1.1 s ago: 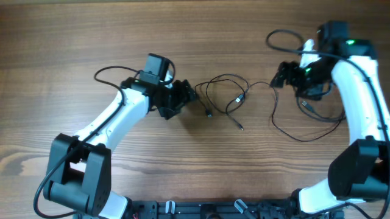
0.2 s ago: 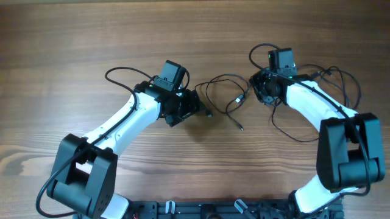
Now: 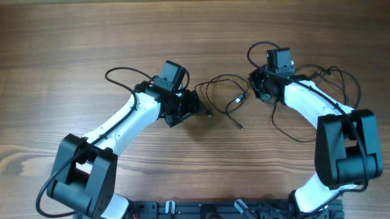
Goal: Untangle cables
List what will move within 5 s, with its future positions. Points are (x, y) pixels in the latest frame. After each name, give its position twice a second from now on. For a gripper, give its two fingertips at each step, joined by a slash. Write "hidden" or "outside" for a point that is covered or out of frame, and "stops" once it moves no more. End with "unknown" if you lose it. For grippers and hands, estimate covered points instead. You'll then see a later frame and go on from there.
thin black cable: (222, 99) (226, 97) (232, 97) (232, 97) (232, 97) (216, 94) (209, 104) (229, 68) (297, 44) (342, 44) (343, 54)
black cable with silver USB plug: (291, 111) (304, 98) (325, 82) (327, 89) stops
robot's left gripper: (185, 118)/(203, 108) (183, 122)/(201, 112) (183, 123)/(201, 113) (182, 122)/(200, 113) (176, 123)/(193, 114) (158, 121)/(177, 106) (162, 110)/(180, 95) (153, 116)/(172, 102) (152, 119)/(172, 104) stops
robot's right gripper: (250, 79)/(254, 85) (276, 49)/(276, 49) (355, 50)/(356, 50) (325, 56)/(339, 78) (245, 79)/(268, 77) (229, 84)/(229, 84) (218, 109)/(218, 109) (254, 21)/(255, 21) outside outside (338, 47)/(367, 65)

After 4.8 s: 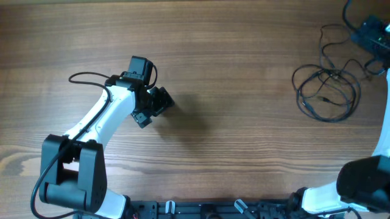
robot's left gripper: (152, 120)/(171, 106) (142, 98)/(168, 88) (109, 119)/(139, 107) (105, 134)/(134, 121) (104, 134)/(133, 121) (104, 135)/(133, 122) (104, 135)/(133, 122) (104, 135)/(133, 122) (104, 135)/(133, 122) (108, 121)/(135, 114) (109, 116)/(140, 117)
robot's right gripper: (361, 33)/outside (263, 54)/(291, 58) (243, 87)/(273, 89) (271, 94)/(305, 96) (273, 94)/(308, 97) (273, 99)/(308, 95) (285, 107)/(321, 103) (272, 115)/(305, 109) stops

